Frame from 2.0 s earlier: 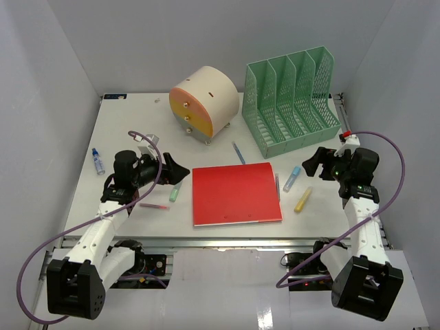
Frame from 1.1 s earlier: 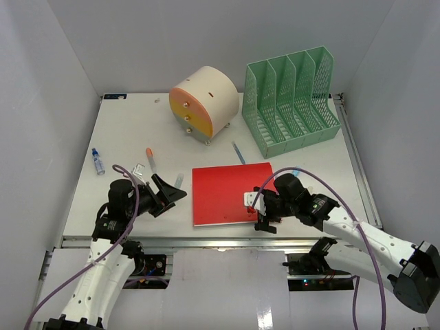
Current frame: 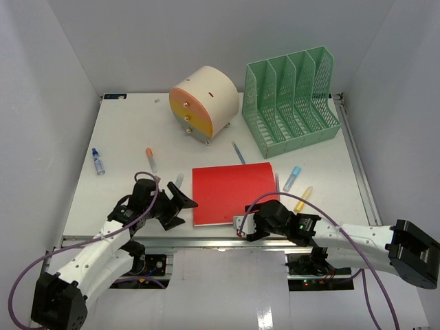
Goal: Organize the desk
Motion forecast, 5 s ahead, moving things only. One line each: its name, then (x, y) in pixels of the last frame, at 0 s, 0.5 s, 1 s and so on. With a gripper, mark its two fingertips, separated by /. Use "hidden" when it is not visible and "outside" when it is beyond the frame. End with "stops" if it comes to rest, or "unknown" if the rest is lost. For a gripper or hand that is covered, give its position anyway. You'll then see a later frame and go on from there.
robot's left gripper: (184, 220)/(196, 205) (187, 224)/(198, 208) (189, 225)/(199, 208) (190, 228)/(200, 211) (191, 226)/(201, 213) (186, 218)/(198, 207) (190, 216)/(198, 209) (193, 216)/(199, 211) (196, 212)/(199, 210) (198, 210)/(199, 209) (199, 213)/(203, 210)
robot's right gripper: (252, 225)/(251, 208) (253, 222)/(253, 218) (253, 221)/(253, 218) (252, 221)/(252, 219) (252, 221)/(251, 219) (252, 220)/(252, 219) (252, 220)/(252, 218) (253, 220)/(253, 218) (255, 221)/(255, 220) stops

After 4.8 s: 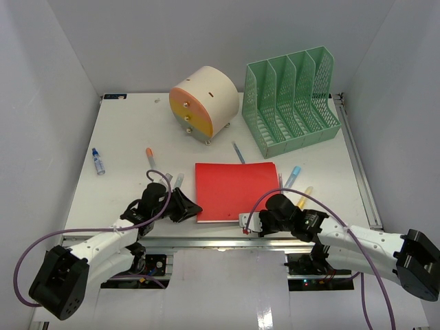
red folder: (239, 192) (238, 192) (237, 192) (237, 191) (237, 190) (236, 189) (235, 187) (234, 186) (233, 178) (228, 148) (246, 120)
blue pen: (239, 153) (240, 151) (249, 149) (252, 148) (249, 147) (248, 148) (247, 148) (241, 147) (233, 147) (227, 148) (222, 148)
robot's left gripper: (198, 212)/(202, 209) (201, 216)/(203, 214) (204, 214)/(204, 214) (204, 213)/(204, 213) (205, 212)/(205, 212) (205, 211)/(205, 211) (205, 210)/(205, 210) (202, 208)/(203, 206) (194, 192)/(201, 183) (179, 186)/(187, 181) (180, 191)/(190, 186)
robot's right gripper: (256, 222)/(256, 220) (253, 222)/(253, 220) (246, 221)/(246, 218) (242, 225)/(240, 211) (236, 226)/(233, 203) (226, 218)/(226, 196) (226, 211)/(227, 198) (224, 206)/(224, 202) (225, 196)/(225, 193) (223, 157)/(224, 153) (254, 114)/(256, 111)

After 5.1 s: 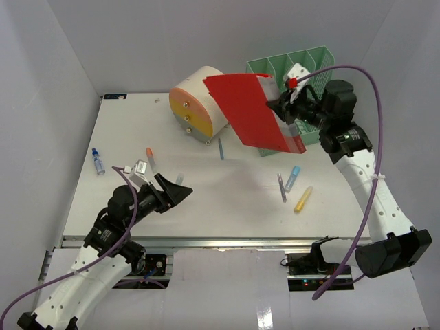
red folder: (254, 113) (285, 85) (283, 80) (281, 77) (276, 87) (276, 82) (274, 91) (272, 97) stops
robot's left gripper: (181, 194)/(192, 189) (180, 197)/(192, 192) (179, 198)/(191, 194) (180, 201)/(192, 196) (184, 201)/(195, 196) (185, 202)/(196, 197) (185, 201)/(196, 196) (186, 201)/(198, 196) (193, 172)/(207, 169) (181, 125)/(193, 123) (174, 112)/(184, 107)
robot's right gripper: (266, 102)/(268, 99) (299, 76)/(302, 74) (300, 67)/(303, 65) (292, 71)/(295, 69) (285, 84)/(288, 82) (284, 82)/(286, 80) (280, 91)/(282, 90) (271, 114)/(287, 104) (287, 142)/(300, 125) (279, 184)/(283, 168) (279, 187)/(284, 170)

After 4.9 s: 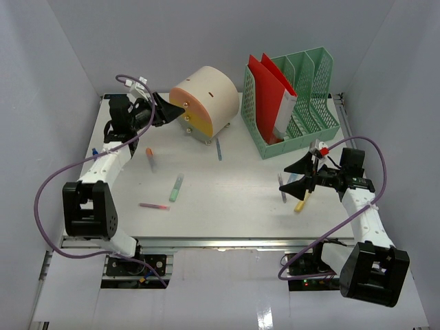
orange drawer: (197, 101) (197, 101) (197, 101) (197, 101) (197, 101) (197, 101) (187, 108) (181, 112) stops
robot's left gripper: (176, 112)/(184, 109) (177, 110)/(186, 104) (181, 109)/(187, 104) (183, 102)/(186, 98) (185, 104)/(187, 101) (185, 107)/(188, 103) (182, 108)/(184, 106) (170, 121)/(174, 116) (169, 121)/(174, 114) (149, 119)/(163, 116) (215, 161)/(234, 166)
robot's right gripper: (279, 187)/(284, 169) (279, 187)/(284, 170) (279, 187)/(285, 170) (279, 186)/(285, 170) (279, 186)/(286, 170) (280, 186)/(286, 170) (281, 185)/(287, 170) (282, 185)/(289, 170) (282, 184)/(290, 170) (283, 184)/(291, 170) (285, 179)/(296, 166)

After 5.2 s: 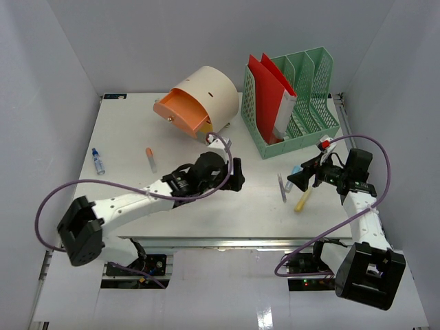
blue pen: hidden hidden hidden hidden hidden (234, 159) (218, 133) (182, 105) (195, 114) (201, 118) (202, 116)
robot's left gripper: (221, 173)/(242, 177) (219, 155)/(236, 154) (216, 154)/(229, 153) (217, 155)/(227, 154) (221, 155)/(223, 155) (230, 169)/(232, 169) (207, 132)/(210, 132) (178, 105)/(179, 103) (186, 110)/(190, 105) (189, 109)/(198, 98) (177, 137)/(191, 133)

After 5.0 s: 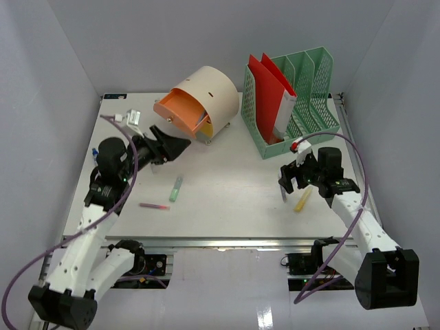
purple-grey pen: (282, 188) (282, 188) (282, 188) (282, 188) (281, 188) (280, 187) (275, 185) (265, 173) (262, 165) (261, 167) (244, 166)
robot's left gripper: (176, 142)/(189, 139) (163, 182)/(177, 178) (164, 191)/(177, 186) (165, 193)/(177, 188) (173, 197)/(184, 193) (186, 209)/(193, 203) (206, 216)/(215, 212) (244, 186)/(255, 194) (262, 168)/(272, 179) (268, 170)/(270, 171) (253, 169)/(254, 170)
robot's right gripper: (280, 181)/(297, 170) (277, 190)/(294, 180) (276, 184)/(290, 176) (273, 185)/(283, 178) (273, 185)/(281, 181) (274, 183)/(276, 181) (266, 180)/(267, 179) (257, 165)/(258, 164) (256, 159)/(257, 157) (256, 159)/(257, 158) (258, 167)/(264, 149)

